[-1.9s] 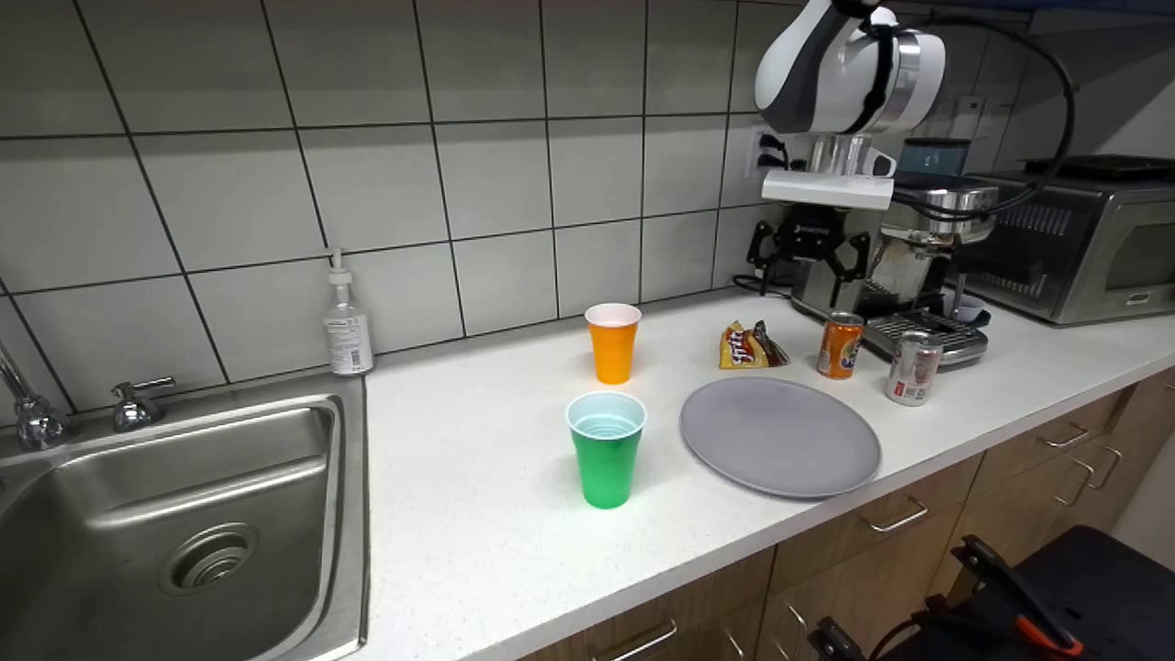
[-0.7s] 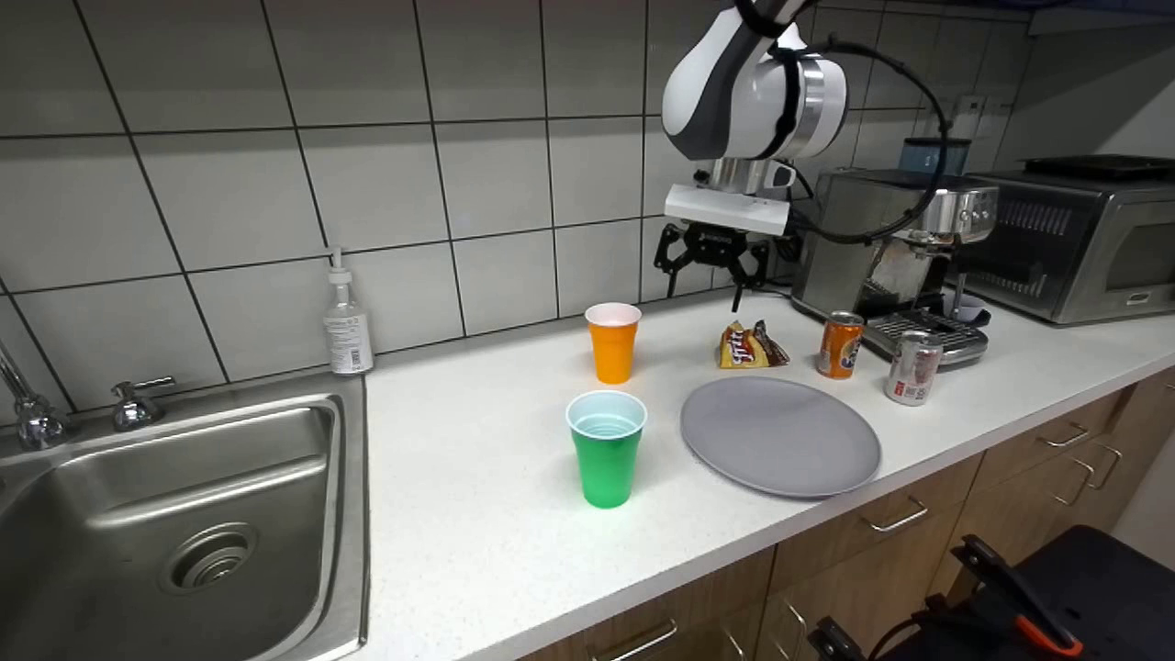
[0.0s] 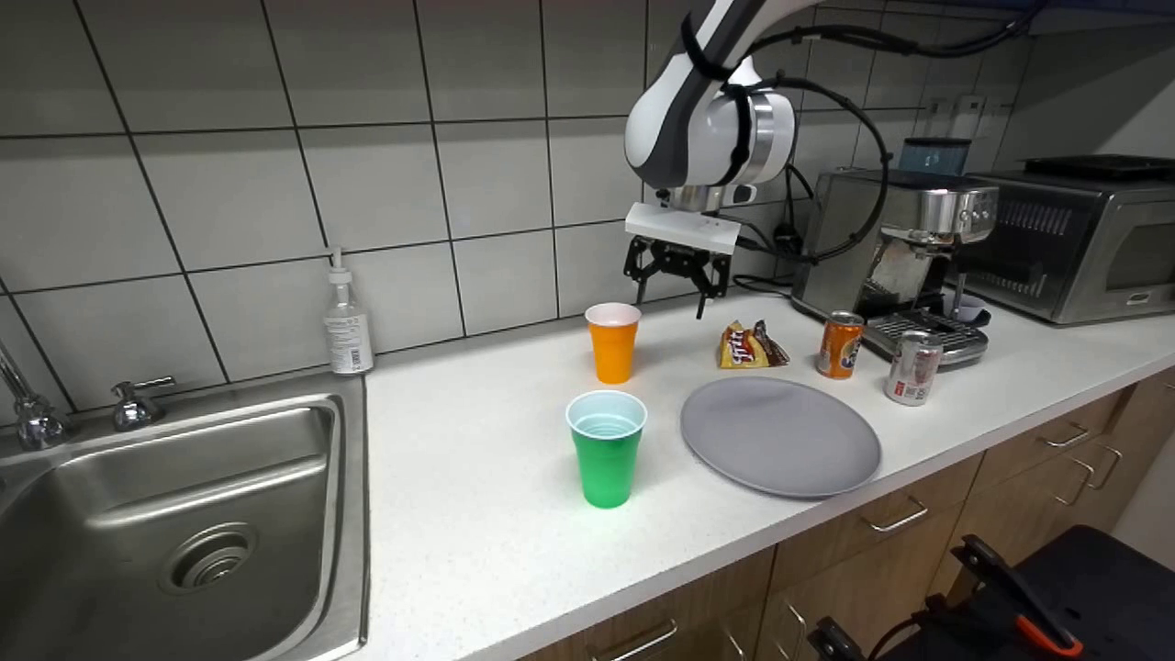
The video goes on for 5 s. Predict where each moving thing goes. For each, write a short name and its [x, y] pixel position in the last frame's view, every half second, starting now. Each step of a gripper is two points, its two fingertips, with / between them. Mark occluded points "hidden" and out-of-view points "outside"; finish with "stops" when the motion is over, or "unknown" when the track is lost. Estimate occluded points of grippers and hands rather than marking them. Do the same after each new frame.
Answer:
orange plastic cup: [613, 342] [613, 342] [613, 342] [613, 342] [614, 342] [617, 341] [621, 338] [631, 333] [661, 330] [700, 333] [751, 347]
gripper: [697, 315]/[642, 304] [680, 318]/[627, 307] [671, 324]/[620, 313] [673, 328]/[622, 318] [668, 335]/[627, 327] [653, 336]/[641, 334] [647, 332]/[644, 331] [648, 319]/[646, 319] [677, 317]/[674, 317] [731, 322]/[728, 322] [787, 335]/[784, 334]

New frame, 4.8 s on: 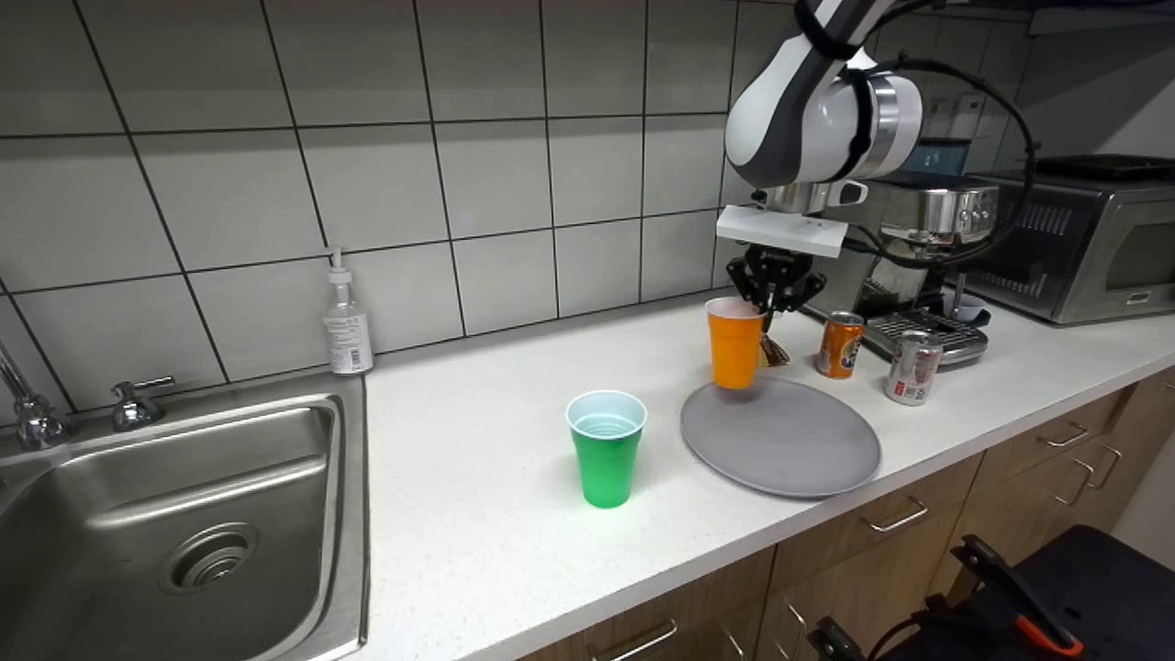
orange plastic cup: [734, 342] [776, 355] [788, 364] [789, 371] [796, 374] stops
gripper: [766, 330]/[763, 329] [810, 343]/[806, 342] [820, 351]/[817, 351] [822, 359]/[819, 358] [833, 362]/[809, 357] [855, 356]/[794, 343] [855, 348]/[785, 332] [830, 353]/[755, 337] [788, 368]/[709, 355] [752, 386]/[668, 379] [729, 401]/[645, 398]

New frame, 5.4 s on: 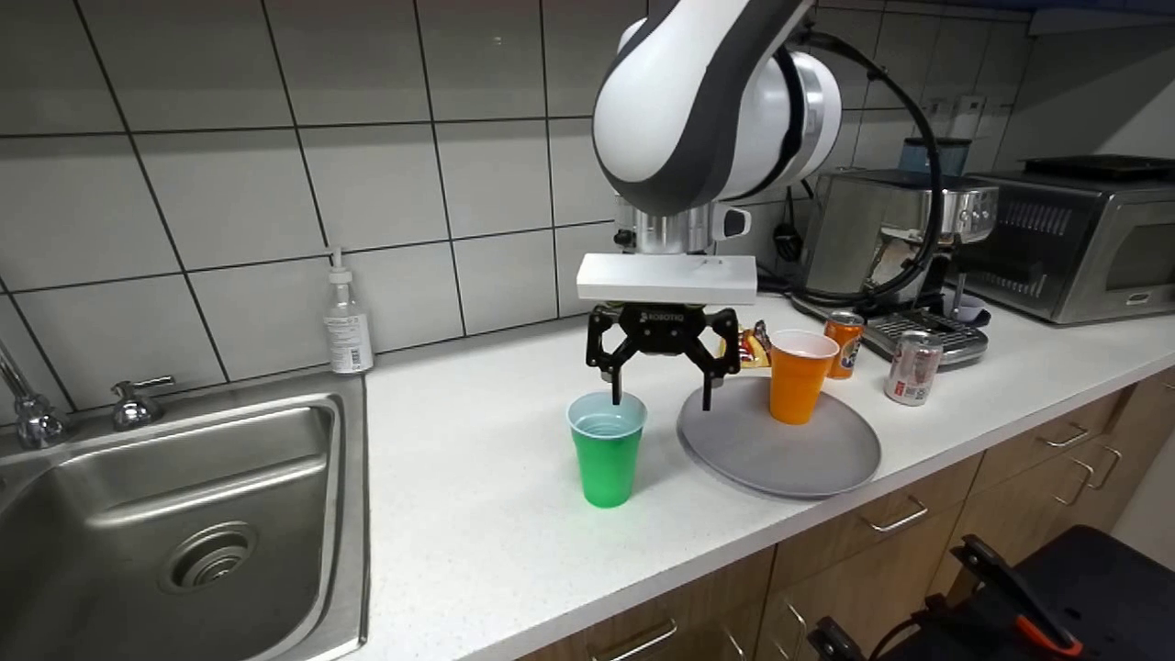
green plastic cup: [606, 446] [606, 446] [606, 446] [606, 446] [606, 446] [606, 446] [606, 446] [604, 443] [636, 420] [672, 402] [718, 402]
gripper: [701, 404]/[620, 402] [685, 411]/[606, 411] [686, 413]/[609, 414] [685, 418]/[609, 420] [685, 425]/[612, 427] [664, 434]/[635, 435] [641, 426]/[637, 426] [632, 419]/[628, 419] [648, 389]/[644, 388] [711, 382]/[707, 382] [757, 383]/[753, 382]

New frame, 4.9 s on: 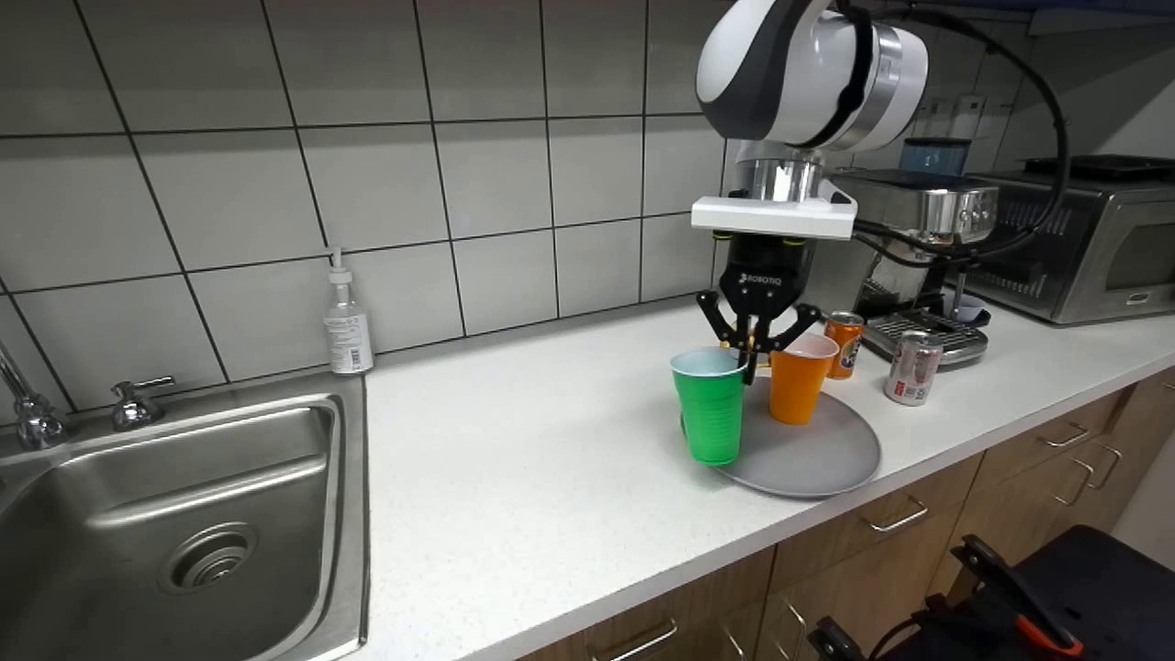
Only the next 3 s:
green plastic cup: [711, 404] [739, 397] [755, 400] [760, 409] stops
gripper: [748, 383]/[744, 382] [777, 378]/[773, 377] [790, 385]/[786, 384] [804, 398]/[780, 393] [829, 393]/[763, 383] [838, 377]/[761, 364] [837, 356]/[759, 342]

